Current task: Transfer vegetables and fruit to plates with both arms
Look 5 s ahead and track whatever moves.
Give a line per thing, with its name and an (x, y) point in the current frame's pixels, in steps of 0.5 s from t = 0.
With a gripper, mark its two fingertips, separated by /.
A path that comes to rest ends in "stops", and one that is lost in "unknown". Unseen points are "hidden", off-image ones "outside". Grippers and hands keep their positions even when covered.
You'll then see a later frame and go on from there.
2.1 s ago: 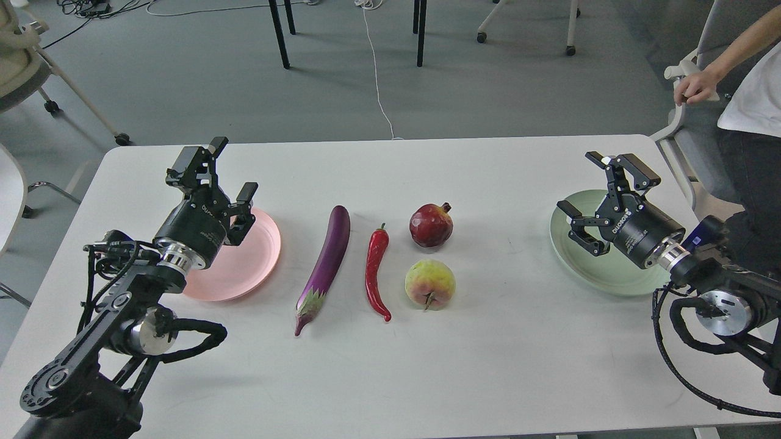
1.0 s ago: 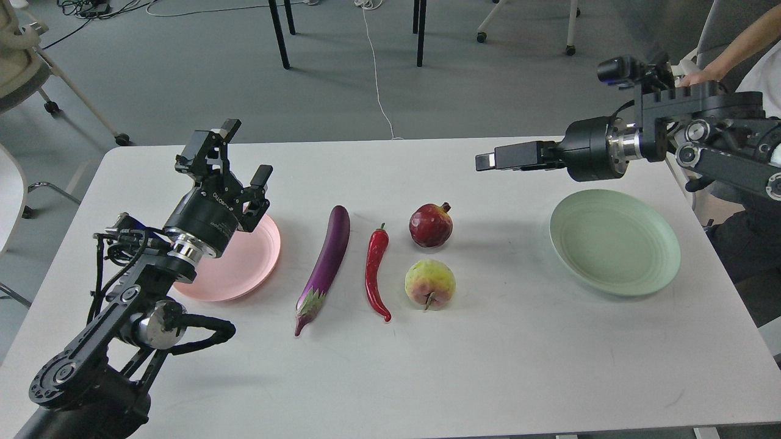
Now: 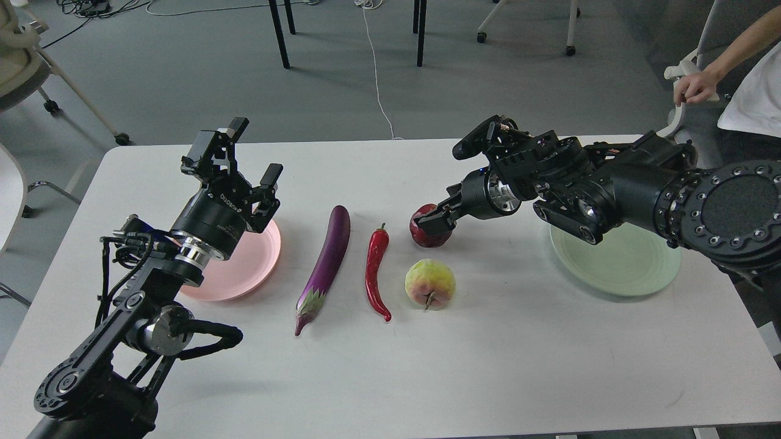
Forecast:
red pomegranate: (431, 226) (431, 226) (431, 226) (429, 226) (432, 221) (480, 186) (589, 187) (603, 199) (597, 206) (603, 213) (610, 209)
robot's right gripper: (418, 223)/(449, 196) (425, 225)/(457, 200) (419, 228)/(452, 206) (421, 233)/(440, 221) (420, 234)/(435, 225) (473, 196)/(489, 185) (588, 199)/(604, 185) (595, 211)/(613, 196) (586, 222)/(615, 197) (585, 217)/(620, 189) (497, 210)/(527, 183)

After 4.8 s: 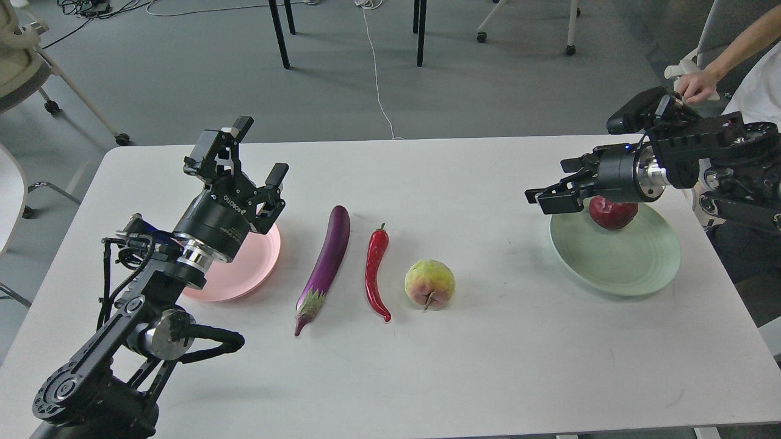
yellow-green peach: (430, 284) (430, 284) (430, 284) (430, 284) (439, 273) (543, 207) (604, 232) (620, 247) (609, 251) stops
robot's left gripper: (253, 121)/(289, 164) (252, 121)/(288, 164) (252, 121)/(288, 164) (252, 122)/(288, 165) (252, 122)/(288, 165) (252, 121)/(287, 164) (254, 122)/(290, 165) (254, 122)/(290, 165) (251, 121)/(287, 164) (293, 138)/(302, 173) (374, 212)/(339, 188)
robot's right gripper: (532, 196)/(564, 170) (433, 247)/(461, 218) (413, 284)/(439, 252) (410, 289)/(433, 260) (426, 286)/(438, 269) (522, 198)/(537, 182) (596, 241)/(614, 224) (596, 255)/(628, 226) (558, 165)/(594, 151) (575, 100)/(555, 148) (581, 122)/(557, 170)

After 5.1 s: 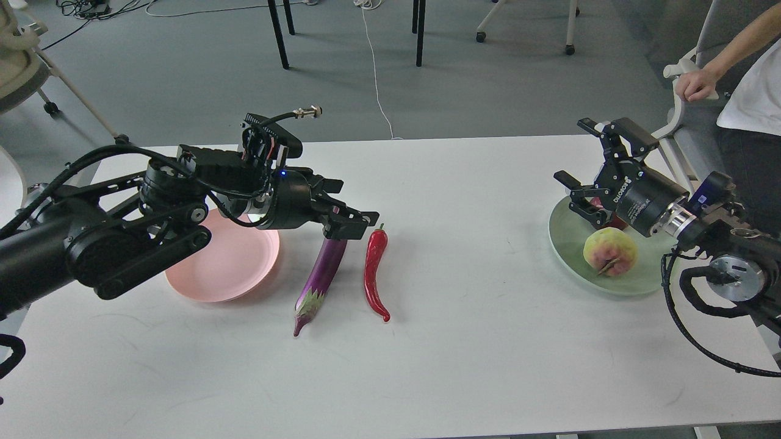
purple eggplant: (325, 267) (325, 267) (325, 267) (318, 246) (311, 225) (278, 211) (245, 230) (212, 250) (212, 257) (221, 259) (221, 259)
robot's left gripper: (372, 227)/(339, 199) (353, 252)/(317, 227) (348, 259)/(312, 236) (342, 262)/(331, 256) (346, 243)/(338, 240) (269, 196)/(260, 193) (231, 241)/(221, 238) (223, 242)/(209, 238) (233, 245)/(191, 232) (336, 198)/(296, 177) (423, 262)/(382, 240)
robot's right gripper: (581, 123)/(558, 171) (594, 125)/(571, 174) (592, 129)/(569, 177) (592, 133)/(569, 181) (589, 137)/(568, 185) (585, 143)/(565, 190) (584, 145)/(564, 192) (583, 150)/(564, 197) (582, 154)/(563, 201) stops

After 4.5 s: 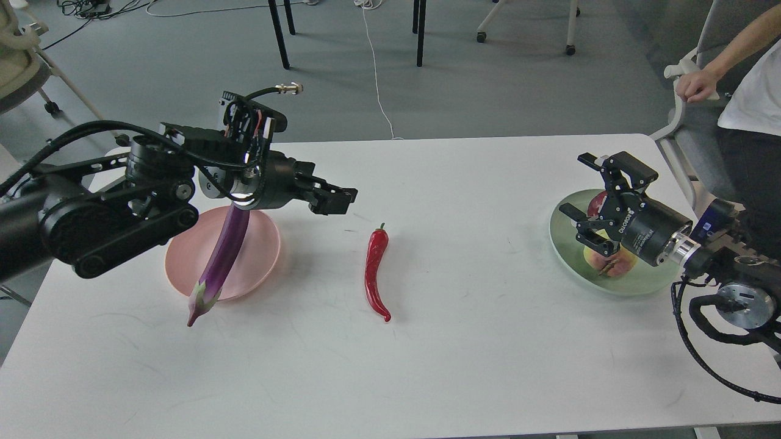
red chili pepper: (375, 270) (375, 270) (375, 270) (375, 270) (375, 270) (375, 269) (360, 251) (281, 204) (212, 225) (194, 235) (201, 249)
beige wheeled chair: (27, 63) (27, 63) (27, 63) (27, 63) (23, 70) (19, 75) (10, 63) hidden hidden hidden hidden
robot's left gripper: (339, 198)/(299, 177) (423, 262)/(382, 241) (402, 269)/(360, 251) (397, 273)/(356, 255) (390, 277)/(351, 262) (381, 273)/(368, 268) (379, 253)/(368, 249) (288, 208)/(277, 203) (222, 230)/(210, 225) (201, 237)/(186, 232) (209, 246)/(165, 232)
robot's right gripper: (581, 157)/(562, 204) (585, 158)/(566, 205) (583, 161)/(564, 207) (583, 164)/(564, 210) (583, 167)/(564, 213) (582, 171)/(564, 216) (582, 171)/(564, 217) (580, 173)/(563, 218) (578, 174)/(561, 220) (577, 180)/(560, 225) (577, 181)/(561, 226)

